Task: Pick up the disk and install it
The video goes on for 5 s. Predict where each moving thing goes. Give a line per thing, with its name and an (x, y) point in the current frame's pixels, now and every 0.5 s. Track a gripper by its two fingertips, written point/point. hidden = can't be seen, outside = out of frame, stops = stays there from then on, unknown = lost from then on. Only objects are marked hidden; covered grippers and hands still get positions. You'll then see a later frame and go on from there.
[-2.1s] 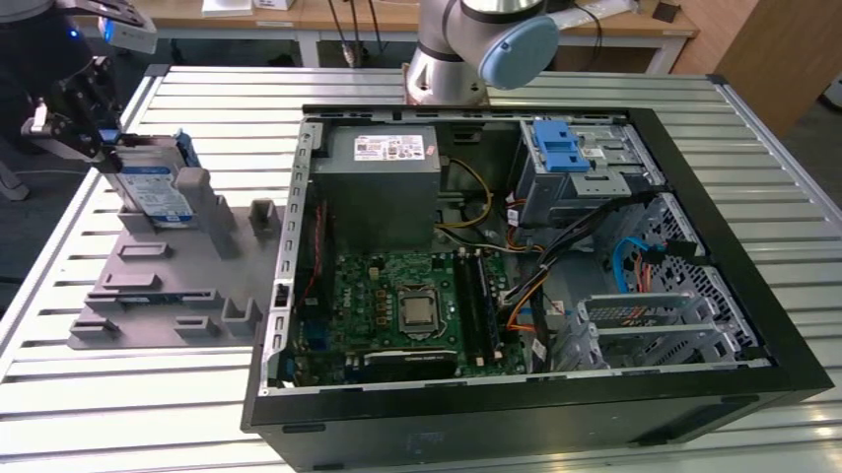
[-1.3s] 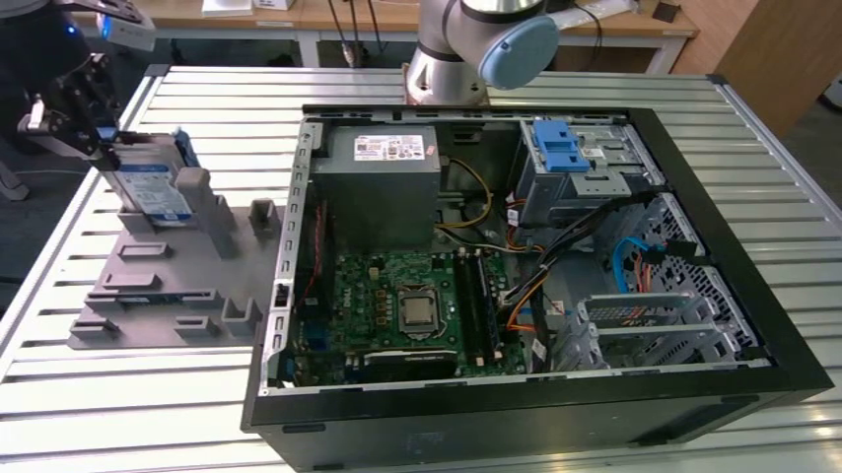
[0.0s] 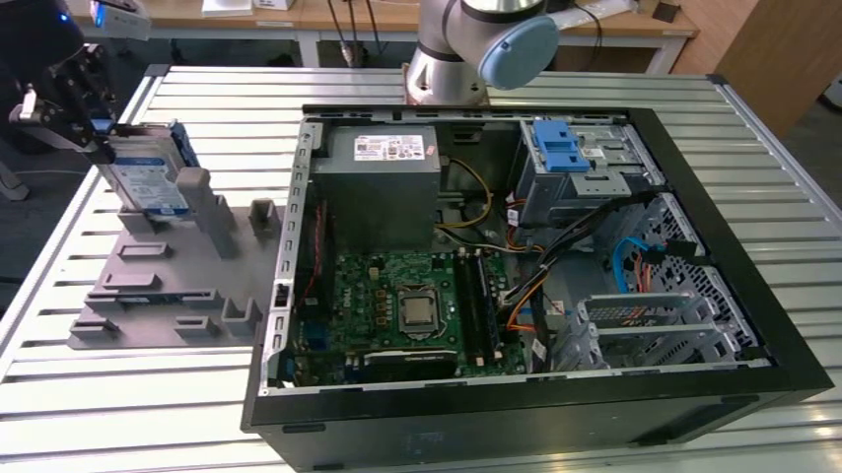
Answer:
hard disk in blue caddy: (147, 169) (147, 167) (145, 164) (143, 161) (141, 158) (139, 154) (137, 151) (135, 147) (134, 143) (132, 140) (130, 136)
gripper: (118, 149)/(109, 165) (117, 147)/(107, 163) (115, 143)/(105, 160) (112, 140)/(103, 156) (110, 137)/(100, 153) (107, 132)/(97, 148) (104, 127)/(93, 143) (100, 122)/(90, 139) (98, 118)/(87, 135) (95, 115)/(85, 131) (93, 111)/(82, 127)

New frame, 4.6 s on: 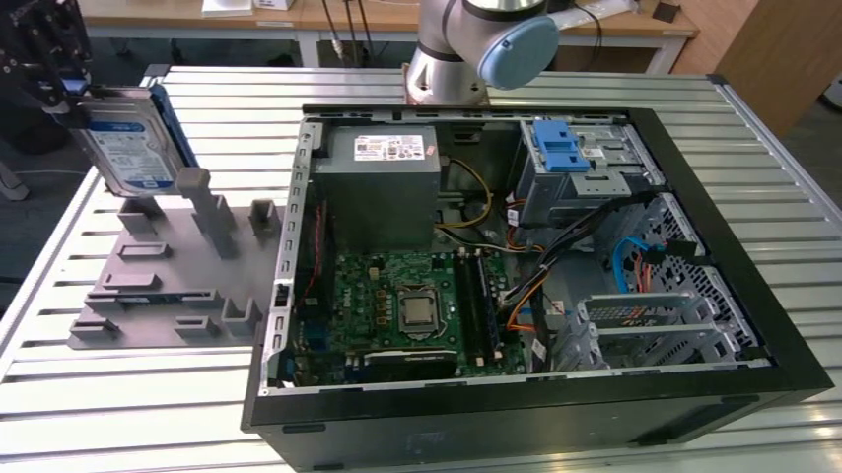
hard disk in blue caddy: (132, 139) (129, 135) (127, 131) (125, 127) (122, 122) (120, 118) (118, 114) (116, 110) (114, 105) (111, 101) (109, 96)
gripper: (95, 115)/(84, 131) (93, 110)/(81, 126) (89, 105)/(78, 121) (85, 99)/(74, 115) (83, 94)/(71, 111) (80, 90)/(68, 106) (77, 85)/(64, 101) (74, 81)/(62, 98) (72, 77)/(59, 93) (68, 71)/(55, 87) (65, 67)/(52, 83)

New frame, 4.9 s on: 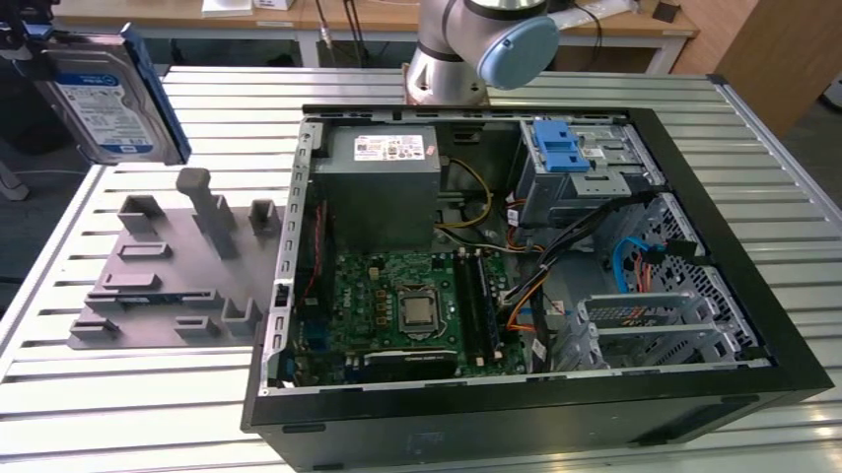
hard disk in blue caddy: (109, 97) (107, 92) (104, 88) (101, 83) (99, 78) (96, 73) (94, 68) (92, 64) (90, 61) stops
gripper: (65, 68)/(52, 84) (63, 64)/(50, 80) (60, 59)/(46, 75) (56, 52)/(42, 68) (50, 43)/(36, 59) (46, 36)/(31, 52) (44, 33)/(29, 49) (42, 31)/(27, 46) (40, 28)/(25, 43) (39, 25)/(23, 41) (37, 22)/(21, 37)

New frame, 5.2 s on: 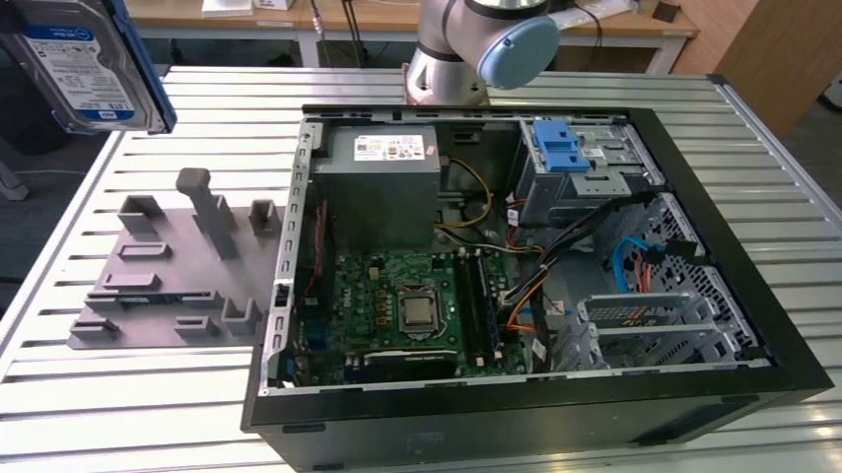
hard disk in blue caddy: (86, 55) (83, 50) (80, 44) (76, 37) (73, 30) (71, 28) (74, 32) (76, 35) (80, 39) (84, 42) (87, 45)
gripper: (36, 21)/(21, 37) (35, 19)/(19, 34) (30, 11)/(14, 26) (24, 1)/(7, 16) outside outside outside outside outside/(3, 16) (24, 2)/(6, 19) (30, 6)/(12, 22)

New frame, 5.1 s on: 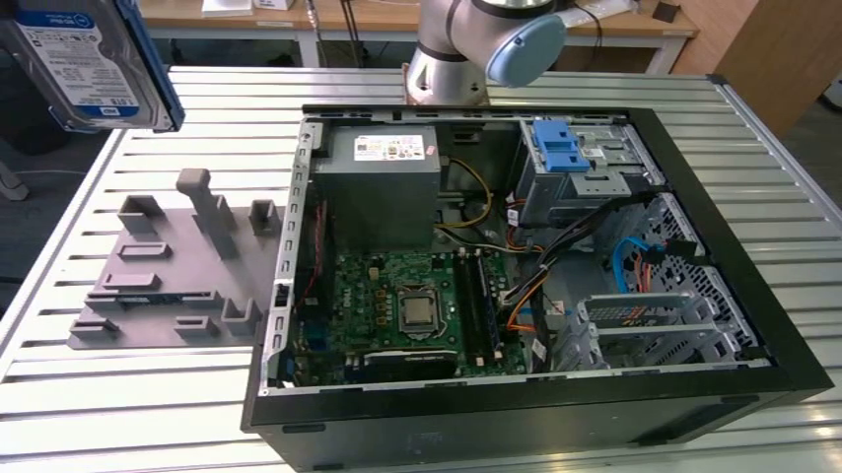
hard disk in blue caddy: (88, 46) (95, 50) (103, 54) (109, 56) (116, 59) (124, 62) (132, 66) (138, 70) (145, 74) (151, 78) (158, 83)
gripper: (31, 7)/(13, 23) (38, 10)/(21, 27) (45, 13)/(28, 30) (49, 15)/(32, 33) (59, 18)/(42, 36) (68, 22)/(52, 40) (76, 23)/(60, 42) (84, 27)/(68, 45) (90, 31)/(74, 50) (94, 36)/(79, 55) (99, 40)/(84, 60)

